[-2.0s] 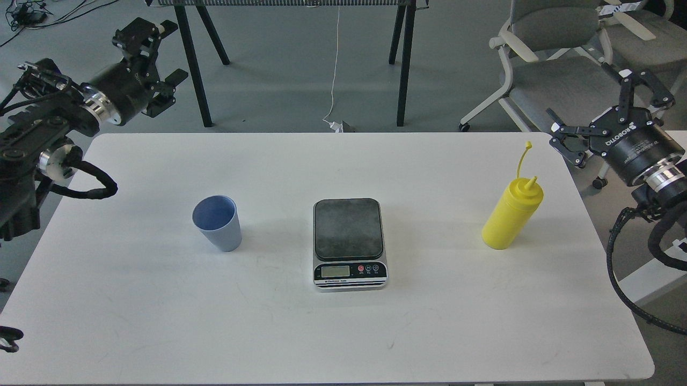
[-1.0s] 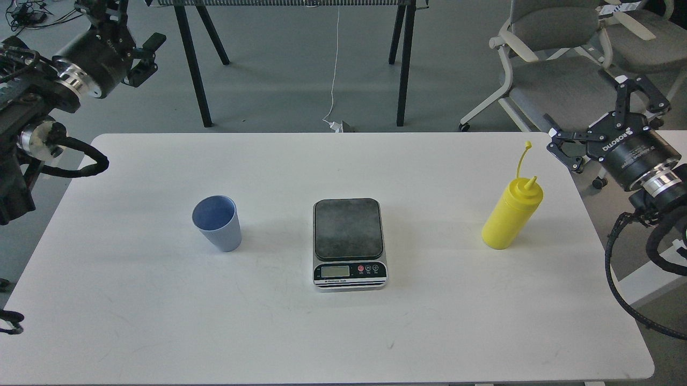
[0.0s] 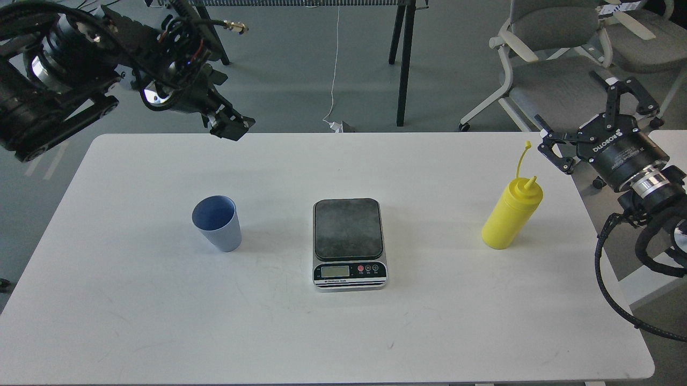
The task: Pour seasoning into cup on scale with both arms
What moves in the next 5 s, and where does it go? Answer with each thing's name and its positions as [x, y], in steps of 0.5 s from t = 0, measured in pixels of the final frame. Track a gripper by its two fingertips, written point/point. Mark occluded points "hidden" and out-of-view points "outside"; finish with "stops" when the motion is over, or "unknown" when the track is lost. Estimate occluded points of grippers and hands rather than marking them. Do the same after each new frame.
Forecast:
blue plastic cup: [218, 223] [218, 223] [218, 223] [218, 223] [218, 223] [218, 223] [219, 223] [219, 223] [230, 221] [230, 216] [227, 207]
robot's left gripper: [247, 135]/[224, 94] [222, 179]/[208, 137] [225, 212]/[212, 173] [223, 213]/[209, 175] [226, 217]/[213, 182] [229, 211]/[219, 183] [227, 214]/[219, 192] [226, 211]/[220, 195] [227, 205]/[226, 204] [225, 205]/[225, 205] [223, 196]/[223, 196]
robot's right gripper: [593, 73]/[542, 112] [589, 77]/[539, 116] [589, 79]/[539, 117] [589, 83]/[539, 121] [590, 83]/[540, 121] [592, 86]/[542, 124] [593, 88]/[543, 126] [595, 90]/[545, 127] [597, 91]/[547, 128] [597, 96]/[548, 133] [596, 97]/[547, 134]

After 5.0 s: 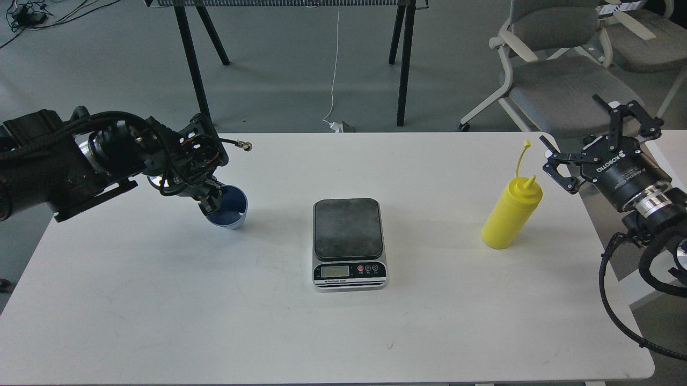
blue plastic cup: [227, 207] [230, 192] [253, 170] [353, 185] [359, 208] [355, 216] [349, 219] [350, 219] [352, 219] [354, 216] [354, 213]
robot's left gripper: [222, 196]/[222, 196] [219, 189]/[219, 189] [259, 158]/[259, 158] [358, 173]/[358, 173] [361, 194]/[361, 194] [355, 200]/[355, 200] [346, 204]/[345, 201] [350, 204]/[349, 199] [353, 206]/[352, 201] [352, 201]/[352, 195] [354, 198]/[353, 190]
robot's right gripper: [596, 97]/[547, 134] [596, 97]/[546, 134] [593, 97]/[544, 134] [593, 101]/[544, 137] [595, 101]/[546, 137] [596, 105]/[547, 140] [599, 107]/[550, 141] [599, 108]/[550, 143] [599, 110]/[550, 144] stops

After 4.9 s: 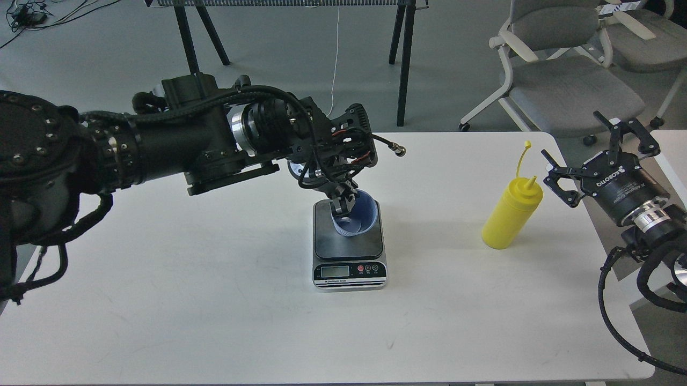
robot's left gripper: [354, 200]/[353, 192] [356, 193]/[355, 185] [378, 150]/[373, 139] [361, 1]/[341, 4] outside [175, 4]/[176, 38] [180, 34]/[179, 67] [189, 48]/[188, 82] [194, 50]/[193, 86] [191, 52]/[190, 88] [191, 55]/[190, 91]
robot's right gripper: [598, 113]/[549, 148] [597, 113]/[548, 148] [606, 105]/[555, 139] [635, 74]/[576, 108] [638, 66]/[576, 100] outside outside [685, 195]/[627, 196] [628, 215]/[576, 218] [589, 225]/[540, 231] [569, 226]/[522, 233]

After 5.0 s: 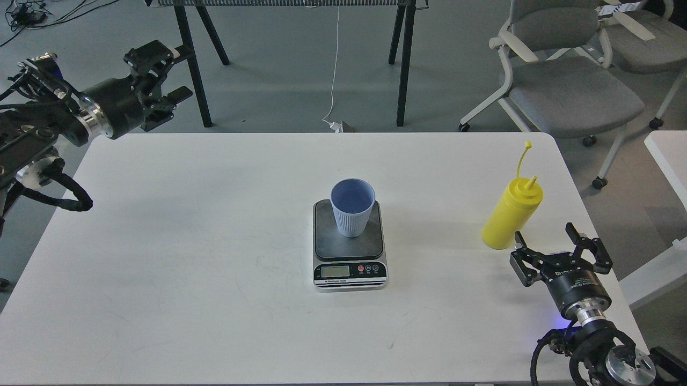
yellow squeeze bottle: [512, 212] [514, 210] [515, 208] [517, 204] [517, 203] [515, 201] [529, 151] [480, 78] [413, 80] [373, 104] [363, 115]
robot's left gripper: [191, 55]/[190, 91] [195, 60]/[194, 95] [196, 64]/[194, 100] [195, 68]/[194, 104] [194, 76]/[193, 111] [192, 83]/[190, 117] stops
robot's right gripper: [569, 226]/[522, 233] [549, 223]/[505, 232] [548, 211]/[503, 220] [547, 201]/[502, 210] [533, 198]/[492, 208] [514, 198]/[513, 198] [525, 155]/[524, 156] [470, 65]/[470, 66] [404, 75]/[404, 76] [367, 103]/[367, 103] [353, 118]/[354, 119]

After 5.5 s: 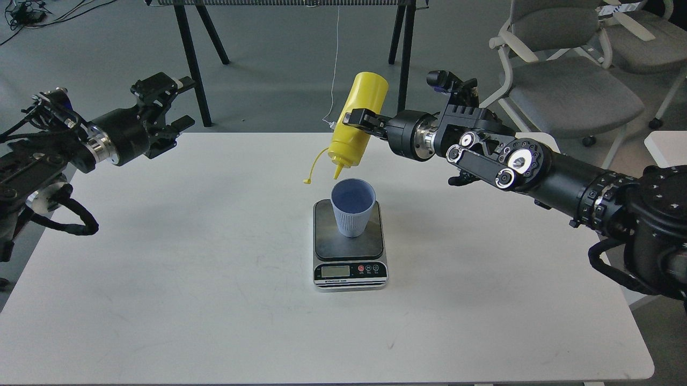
yellow squeeze bottle: [359, 121] [401, 30] [587, 19] [584, 137] [532, 186] [507, 200] [501, 203] [503, 209] stops
robot's right gripper: [354, 121]/[355, 121] [400, 10]/[400, 11] outside [577, 146]/[576, 146] [526, 185]/[526, 185] [503, 198]/[502, 198] [511, 195]/[488, 207] [521, 197]/[482, 217] [526, 215]/[487, 234] [545, 229]/[504, 250] [627, 205]/[576, 233]

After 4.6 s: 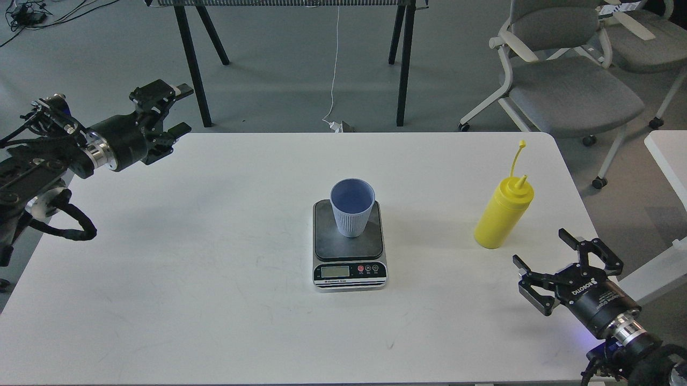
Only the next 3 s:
robot's left gripper: [191, 91]/[189, 125] [205, 89]/[203, 123] [209, 73]/[208, 108] [221, 64]/[220, 100] [223, 53]/[223, 91] [223, 43]/[223, 82] [226, 44]/[226, 83]
robot's right gripper: [563, 231]/[520, 254] [647, 186]/[592, 215] [658, 88]/[595, 129] [600, 62]/[549, 106] [545, 55]/[503, 98] [520, 50]/[479, 93] [517, 50]/[477, 93]

